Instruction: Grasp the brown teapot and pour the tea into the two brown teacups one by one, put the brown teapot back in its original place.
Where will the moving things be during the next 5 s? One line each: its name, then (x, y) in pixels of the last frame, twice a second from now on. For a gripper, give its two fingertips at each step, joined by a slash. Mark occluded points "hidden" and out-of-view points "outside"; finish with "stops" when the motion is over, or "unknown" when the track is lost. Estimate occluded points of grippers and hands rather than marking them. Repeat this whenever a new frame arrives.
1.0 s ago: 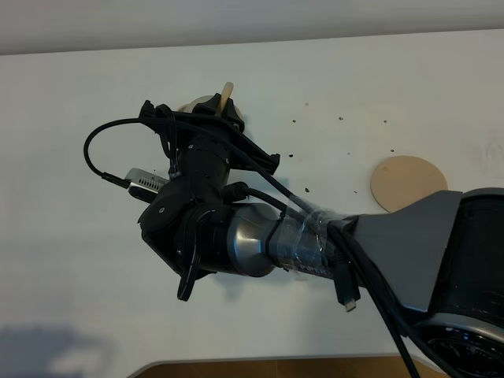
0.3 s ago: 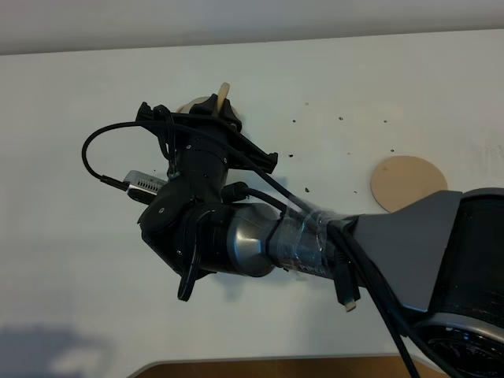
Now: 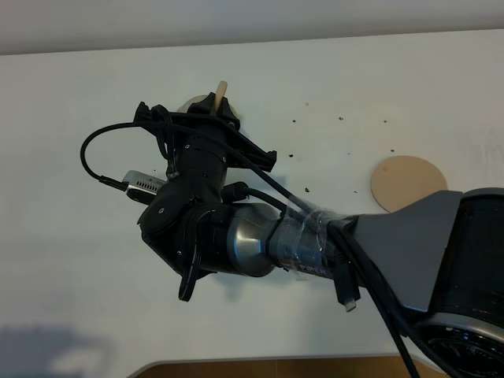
brown teapot: (208, 124) (208, 125) (216, 134) (231, 152) (240, 183) (256, 188) (318, 163) (384, 162) (404, 175) (406, 177) (411, 180)
black robot gripper: (211, 95)/(225, 100) (211, 96)/(225, 101) (230, 108)/(241, 116) (257, 132)/(264, 144) (270, 176)/(269, 190) (289, 191)/(283, 204) (352, 175)/(344, 187) (417, 181)/(408, 190) (436, 196)/(426, 204) (436, 199)/(426, 207) (442, 202)/(431, 210)

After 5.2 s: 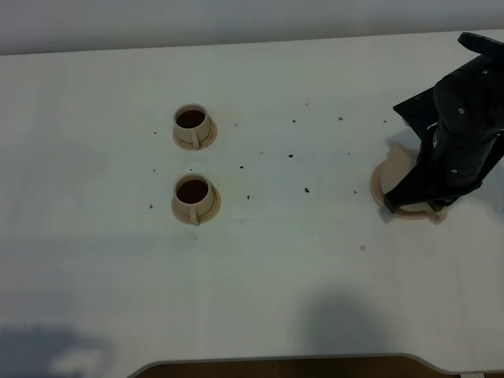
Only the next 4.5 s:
black robot gripper: (445, 202)/(433, 210) (469, 198)/(450, 209) outside outside outside outside outside outside outside outside

